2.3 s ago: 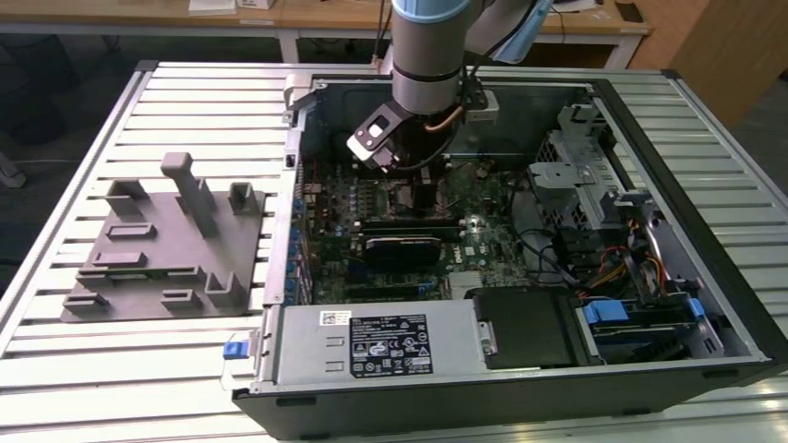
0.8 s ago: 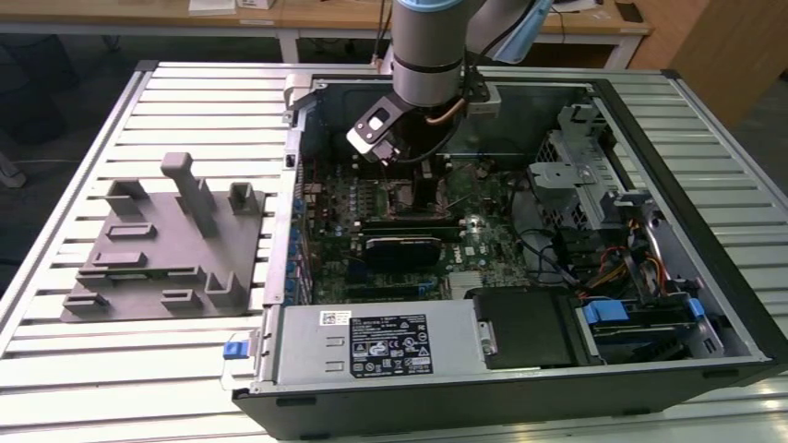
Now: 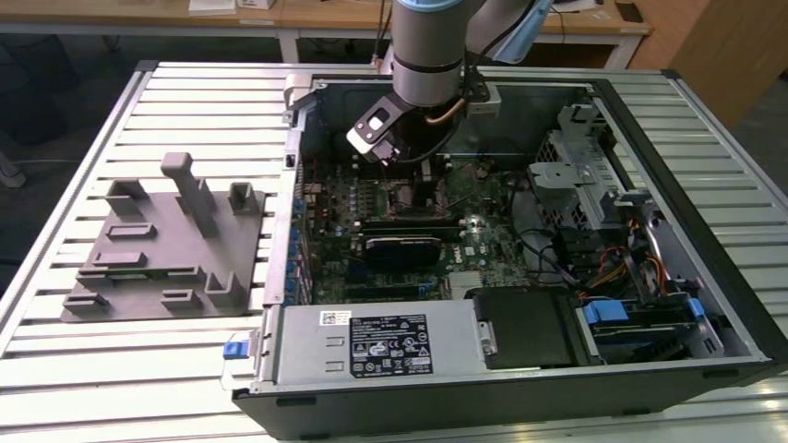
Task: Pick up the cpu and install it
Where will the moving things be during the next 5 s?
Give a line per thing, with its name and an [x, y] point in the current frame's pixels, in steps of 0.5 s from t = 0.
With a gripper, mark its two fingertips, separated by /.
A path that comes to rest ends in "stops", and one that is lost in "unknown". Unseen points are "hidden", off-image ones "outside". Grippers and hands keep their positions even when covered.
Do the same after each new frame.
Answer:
gripper: [417, 211]/[414, 190] [416, 208]/[415, 195] [415, 202]/[415, 201] [415, 201]/[415, 201] [415, 202]/[414, 202] [414, 203]/[414, 203] [414, 203]/[414, 203] [414, 203]/[414, 203] [415, 200]/[415, 199] [416, 194]/[416, 194] [417, 187]/[417, 186]

